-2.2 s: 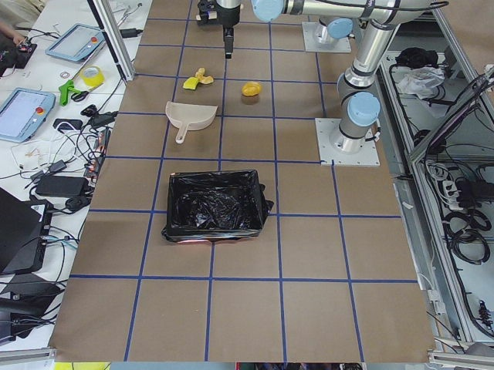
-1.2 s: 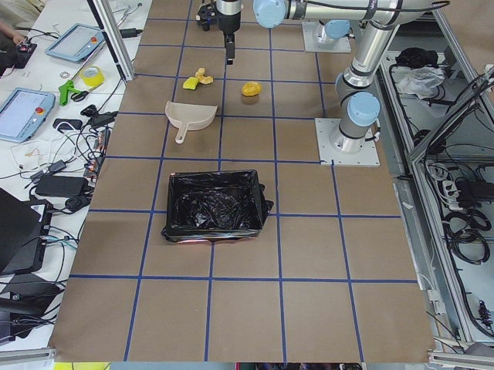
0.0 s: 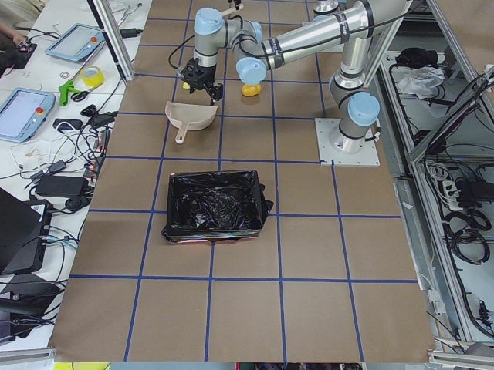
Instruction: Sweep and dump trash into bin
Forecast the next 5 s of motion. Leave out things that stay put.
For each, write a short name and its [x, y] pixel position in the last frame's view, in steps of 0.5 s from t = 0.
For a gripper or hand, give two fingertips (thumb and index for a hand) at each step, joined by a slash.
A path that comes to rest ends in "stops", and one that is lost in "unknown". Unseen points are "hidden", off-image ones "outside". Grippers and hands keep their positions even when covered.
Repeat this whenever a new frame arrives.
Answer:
beige hand brush: [215, 16] [214, 16] [215, 18] [215, 19] [213, 24] [213, 34] [216, 54] [218, 66] hidden hidden [201, 98]
yellow sponge: [191, 82] [191, 82] [191, 82] [191, 82] hidden hidden hidden [190, 85] [190, 91] [190, 94] hidden
toy croissant: hidden [204, 76] hidden hidden hidden hidden hidden hidden hidden hidden [200, 115]
robot's left gripper: [212, 105]/[193, 94] [204, 113]/[183, 106] [199, 122]/[178, 117] [192, 129]/[171, 125] [190, 134]/[170, 130] [190, 134]/[173, 131] [184, 132]/[177, 131] stops
robot's right gripper: [236, 11]/[230, 4] [238, 14]/[232, 8] [238, 14]/[233, 10] [236, 12]/[234, 10] [235, 14]/[234, 11] [235, 33]/[234, 30] [237, 55]/[238, 52] [236, 71]/[237, 68] [232, 81]/[233, 78] [230, 94]/[231, 91] [229, 104]/[229, 100]

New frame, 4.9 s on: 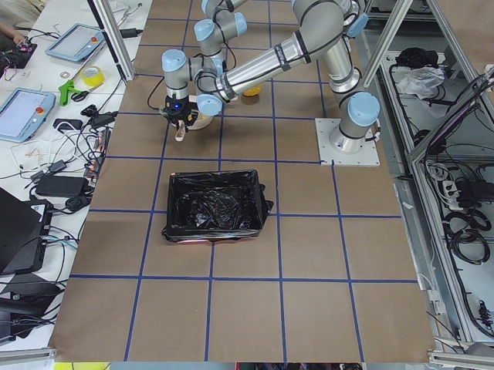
beige dustpan: [190, 116] [196, 116] [201, 115] [209, 114] [226, 112] [230, 116] [229, 116] stops
beige hand brush: [199, 99] [215, 83] [230, 66] [242, 54] hidden hidden hidden hidden hidden [257, 87] [249, 89]
toy croissant: [199, 115] [205, 113] [210, 112] [218, 110] [234, 107] [236, 113] stops
orange-yellow toy potato: [251, 89] [251, 89] [251, 89] [251, 89] hidden [251, 89] [251, 89] [251, 89] [250, 91] [246, 95] [240, 100]
robot's left gripper: [186, 132]/[179, 131] [186, 130]/[179, 129] [189, 129]/[182, 128] [205, 127]/[197, 126] [226, 125]/[218, 125] [231, 128]/[224, 128] [231, 129]/[224, 129] [229, 128]/[221, 128] stops
robot's right gripper: [229, 103]/[229, 100] [228, 93]/[229, 89] [238, 65]/[238, 61] [265, 54]/[265, 50] [283, 63]/[283, 59] [290, 69]/[290, 65] [292, 71]/[292, 67] [290, 80]/[291, 76] [288, 87]/[289, 83] [282, 94]/[283, 90] [270, 106]/[271, 102]

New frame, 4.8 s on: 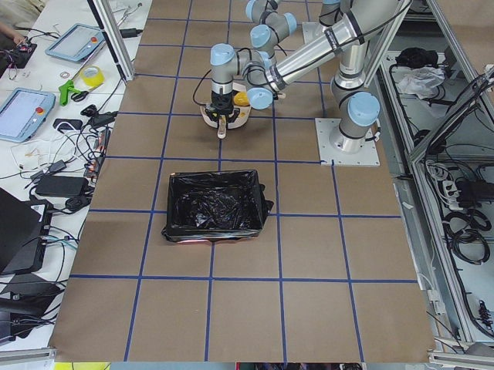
beige dustpan: [225, 116] [225, 116] [224, 116] [224, 116] [217, 109] [211, 102] [215, 120] [220, 145] [219, 169] [218, 193] [208, 202]
beige hand brush: [253, 92] [243, 85] [234, 78] [224, 71] [220, 44] [216, 17] [212, 12] [210, 12] stops
toy croissant: [234, 113] [234, 113] [233, 113] [233, 113] [229, 107] [225, 101] [230, 120] [232, 145] [228, 171] [224, 196] [223, 202]
orange-yellow toy potato: [242, 99] [238, 102] [233, 105] [228, 109] [223, 102] [217, 95] [221, 111] [224, 135] [221, 159] [219, 183] [229, 191]
robot's left gripper: [226, 129]/[219, 129] [226, 129]/[219, 129] [226, 129]/[219, 128] [225, 128]/[218, 127] [220, 114]/[213, 113] [213, 118]/[206, 117] [211, 137]/[203, 136] [215, 168]/[206, 166] [213, 194]/[203, 191] [195, 213]/[186, 208] [180, 223]/[172, 217]
robot's right gripper: [275, 101]/[277, 97] [266, 109]/[267, 105] [264, 105]/[264, 101] [259, 75]/[259, 71] [250, 36]/[250, 32] [241, 12]/[241, 9] [233, 11]/[233, 8] [231, 13]/[231, 11] stops

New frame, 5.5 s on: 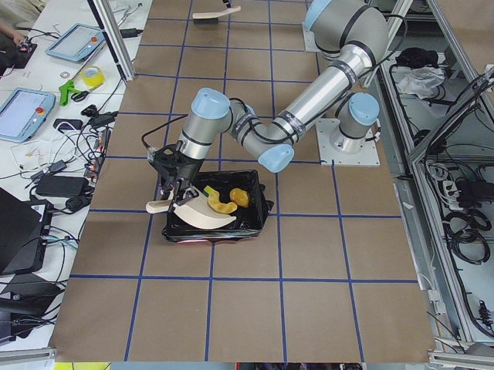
beige dustpan: [198, 210] [191, 196] [188, 191] [193, 165] [200, 134] [203, 113] [196, 113] [190, 113] [188, 114] stops
yellow sponge: [211, 193] [203, 189] stops
human hand: [26, 39]/[22, 45] [26, 39]/[22, 45] [26, 39]/[22, 45] [26, 39]/[22, 45] [26, 39]/[22, 45] [26, 39]/[22, 45] [26, 39]/[22, 45] [26, 39]/[22, 45] [26, 39]/[22, 45] [35, 42]/[33, 50] [47, 45]/[46, 55]
robot's left gripper: [170, 212]/[163, 205] [161, 188]/[155, 181] [159, 182]/[153, 176] [167, 159]/[161, 152] [183, 131]/[175, 126] [190, 117]/[182, 114] [193, 122]/[185, 121] [188, 128]/[180, 127] [186, 130]/[179, 129] stops
robot's right gripper: [228, 9]/[228, 1] outside outside outside outside outside outside stops

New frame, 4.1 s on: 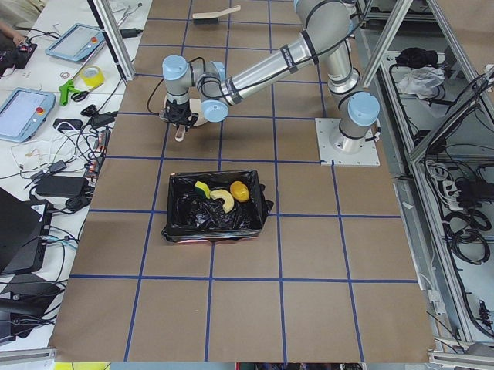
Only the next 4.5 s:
human hand: [26, 39]/[22, 45] [38, 43]/[36, 51] [49, 46]/[50, 57] [58, 52]/[58, 63] [66, 58]/[65, 70] [55, 49]/[53, 59] [42, 37]/[39, 46] [30, 29]/[26, 36] [27, 36]/[22, 43] [25, 42]/[19, 50]
robot's left gripper: [186, 130]/[179, 129] [186, 132]/[179, 131] [186, 133]/[178, 132] [185, 133]/[178, 132] [187, 132]/[174, 129] [188, 122]/[173, 117] [193, 120]/[177, 111] [201, 112]/[187, 99] [214, 79]/[208, 63] [227, 61]/[224, 45]

